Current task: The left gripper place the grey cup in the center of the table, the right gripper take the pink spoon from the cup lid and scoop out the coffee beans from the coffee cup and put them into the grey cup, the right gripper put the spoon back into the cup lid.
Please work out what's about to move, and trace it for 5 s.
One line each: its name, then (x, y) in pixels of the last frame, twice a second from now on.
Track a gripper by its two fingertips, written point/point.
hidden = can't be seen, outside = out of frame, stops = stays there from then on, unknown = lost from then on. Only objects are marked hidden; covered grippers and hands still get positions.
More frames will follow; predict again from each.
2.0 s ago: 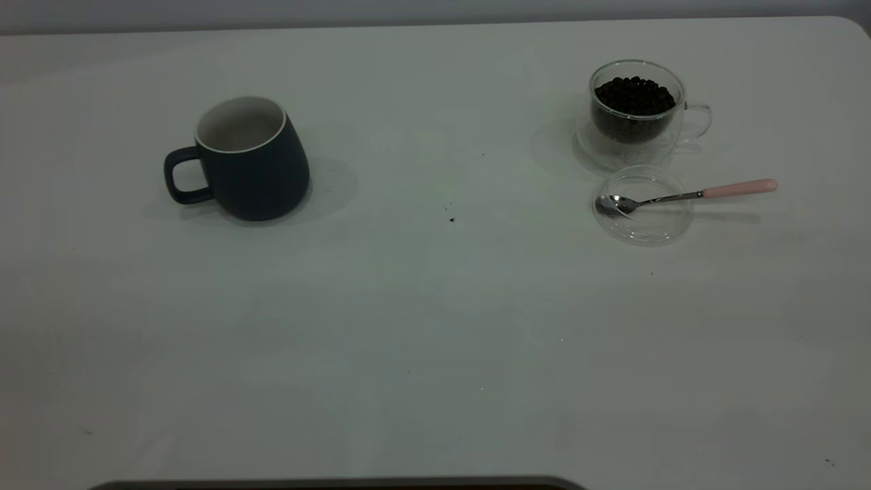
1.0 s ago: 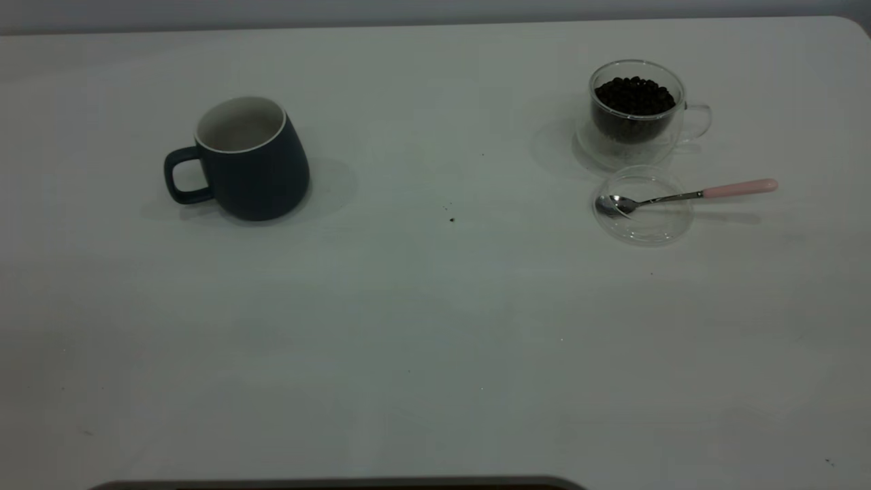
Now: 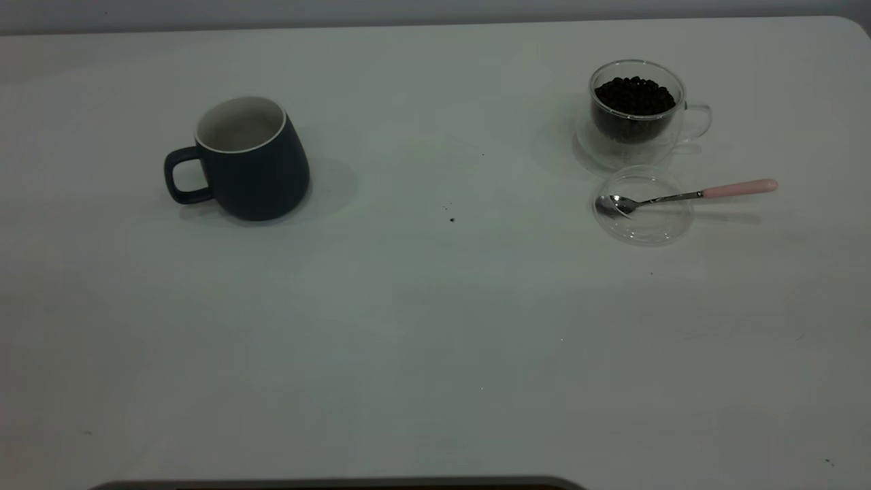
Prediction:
dark grey mug: (245, 159) (245, 159) (245, 159) (245, 159) (245, 159) (271, 147) (366, 137) (386, 137) (406, 136) stops
robot's left gripper: outside outside outside (51, 100)/(76, 130) (161, 144)/(176, 181) (217, 143)/(225, 184) (323, 129)/(329, 172) (348, 137)/(355, 178) outside outside outside

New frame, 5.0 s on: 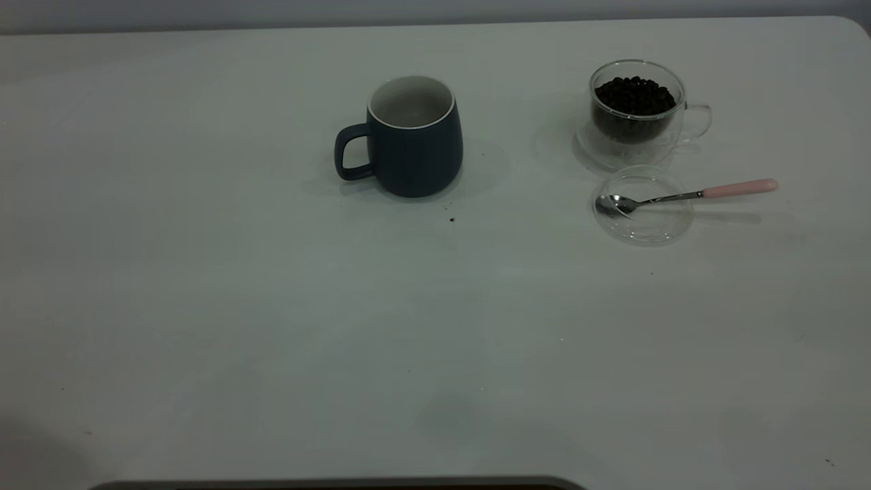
robot's right gripper: outside outside outside outside outside outside (844, 83)/outside (774, 125)/(816, 145) (804, 133)/(828, 161) (761, 169)/(779, 202) (734, 174)/(750, 207)

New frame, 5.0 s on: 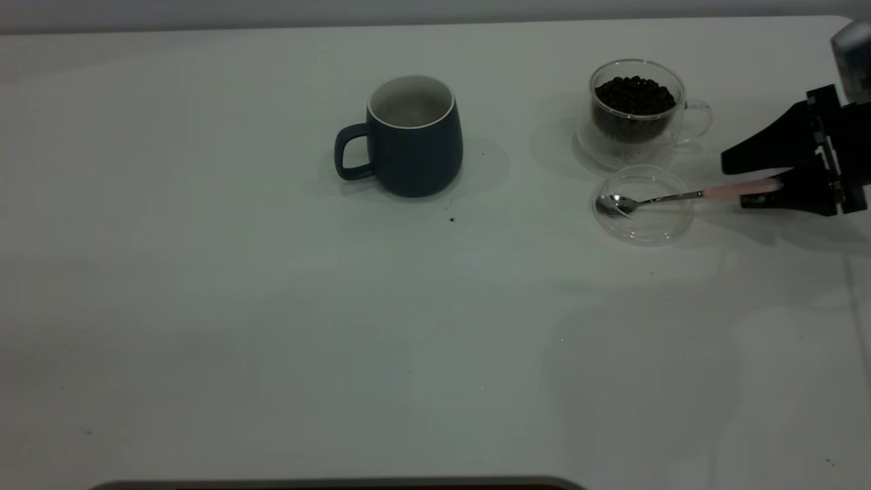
pink-handled spoon: (689, 196) (685, 195) (703, 171) (727, 91) (728, 38) (714, 73) (705, 86) (702, 89) (712, 76) (717, 72) (714, 68)
robot's right gripper: (731, 175)/(747, 208) (731, 198)/(738, 210) (760, 183)/(762, 189) (787, 68)/(789, 74) (775, 37)/(779, 42) (755, 74)/(759, 79) (745, 89)/(749, 96) (745, 87)/(748, 94) (761, 74)/(764, 81) (781, 55)/(783, 64) (775, 72)/(776, 81)

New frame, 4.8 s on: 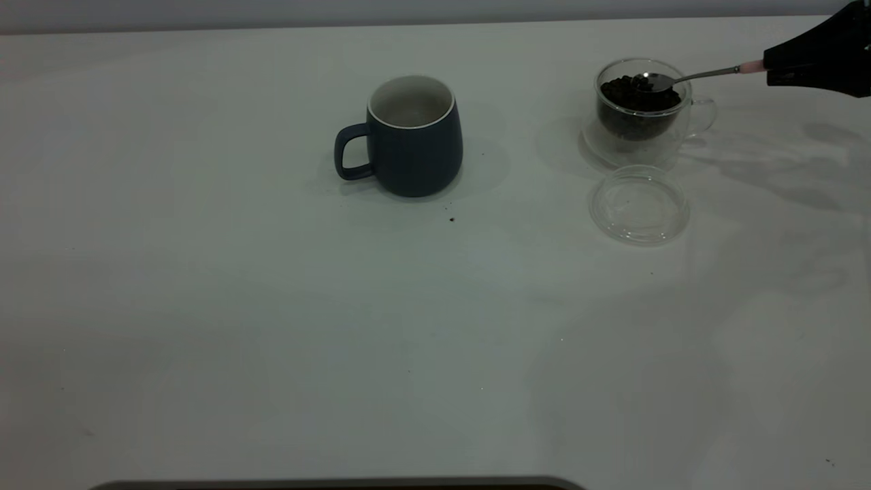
pink-handled spoon: (721, 72) (704, 62) (631, 42) (510, 52) (495, 30) (486, 12) (596, 82) (706, 151) (706, 188) (687, 192) (679, 204)
robot's right gripper: (776, 73)/(778, 82) (759, 63)/(761, 73) (682, 39)/(683, 48) (560, 47)/(563, 56) (526, 74)/(530, 79) outside/(535, 1) (709, 113)/(713, 115) (790, 151)/(795, 155) (754, 190)/(759, 195) (730, 201)/(734, 207) (727, 203)/(741, 222)

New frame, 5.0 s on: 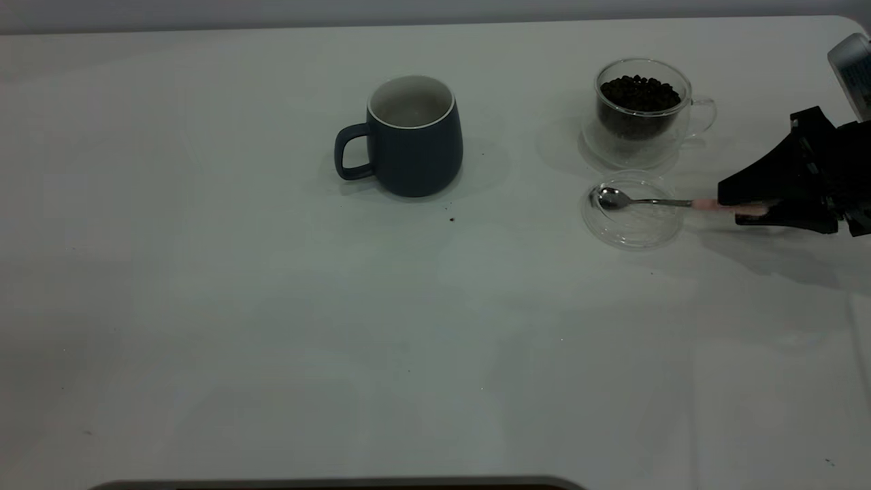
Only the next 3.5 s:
robot's right gripper: (727, 203)/(741, 222) (729, 197)/(758, 226) (777, 96)/(815, 118) outside/(859, 16) outside outside outside outside

